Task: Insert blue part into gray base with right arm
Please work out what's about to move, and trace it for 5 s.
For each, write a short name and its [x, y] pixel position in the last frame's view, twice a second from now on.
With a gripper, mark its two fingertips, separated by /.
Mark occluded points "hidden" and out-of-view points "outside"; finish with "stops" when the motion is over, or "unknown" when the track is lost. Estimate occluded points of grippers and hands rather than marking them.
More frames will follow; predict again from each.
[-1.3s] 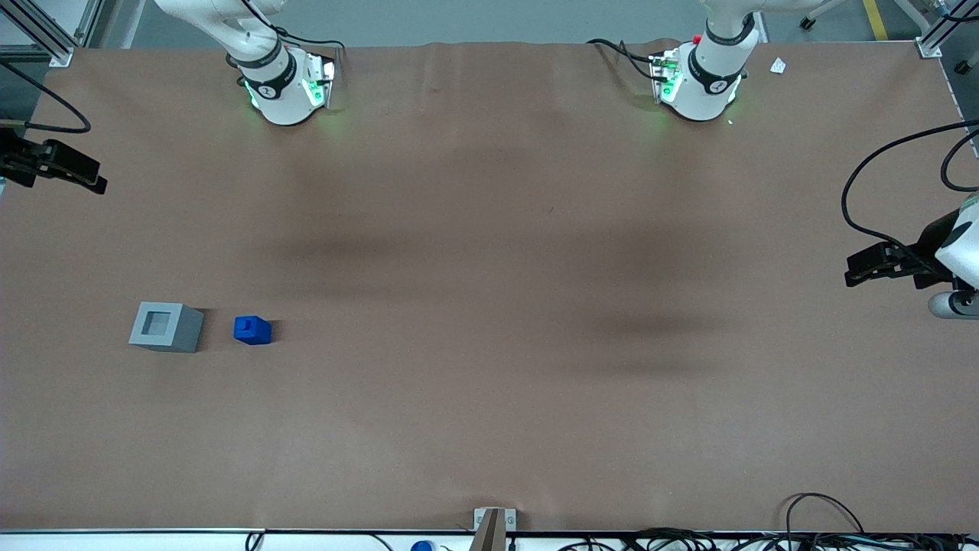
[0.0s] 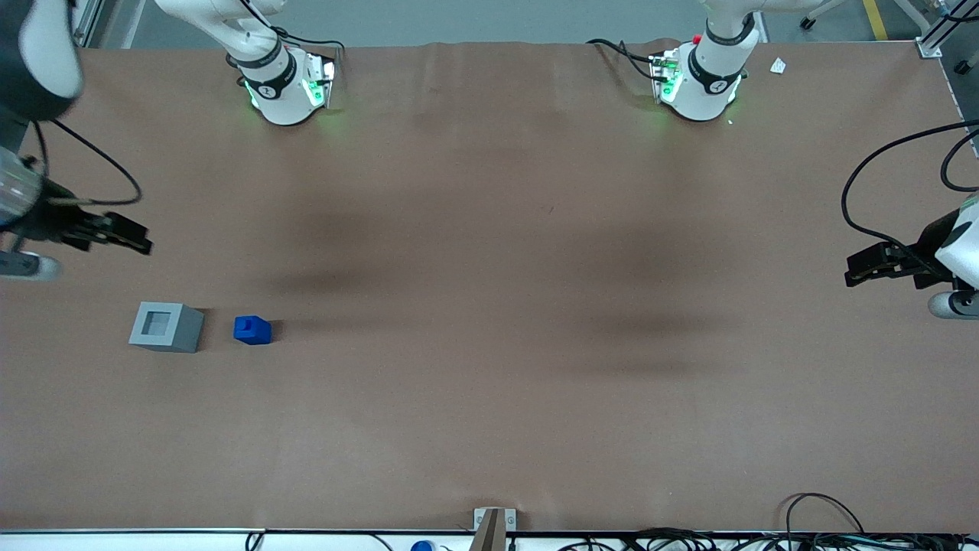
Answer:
blue part: [252, 329] [252, 329] [252, 329] [252, 329] [252, 329] [252, 329] [254, 330] [224, 325] [161, 316] [138, 316] [145, 321]
gripper: [95, 247]/[149, 250] [166, 301]/[214, 302] [201, 310]/[244, 313] [219, 315]/[260, 317] [228, 316]/[268, 318] [230, 322]/[271, 320] [242, 323]/[264, 321] [215, 319]/[237, 318] [135, 306]/[160, 304] [120, 310]/[144, 308] [127, 313]/[150, 312]

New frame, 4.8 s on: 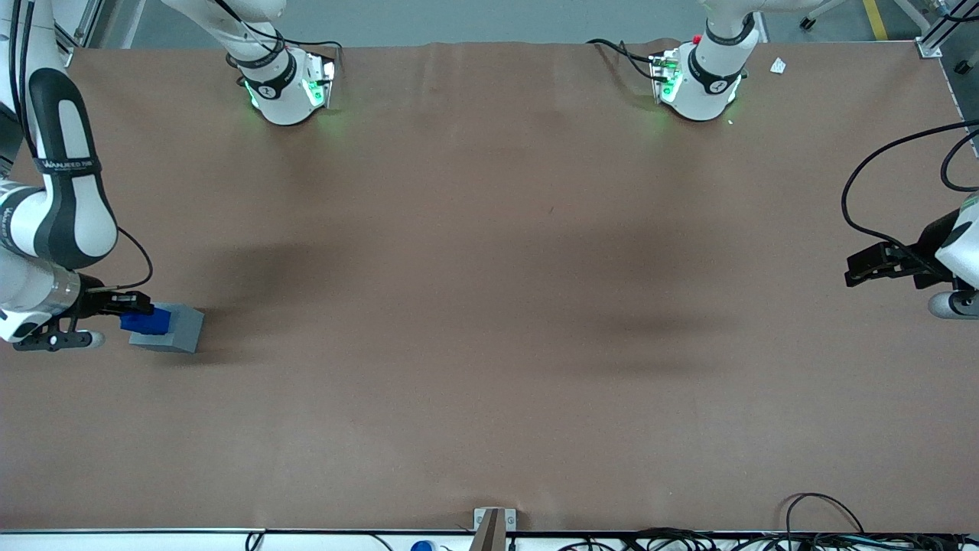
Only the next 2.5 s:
gripper: [128, 312]/[151, 311] [126, 316]/[149, 315] [128, 318]/[151, 318] [104, 328]/[147, 327] [32, 290]/[83, 290] [14, 215]/[71, 218]

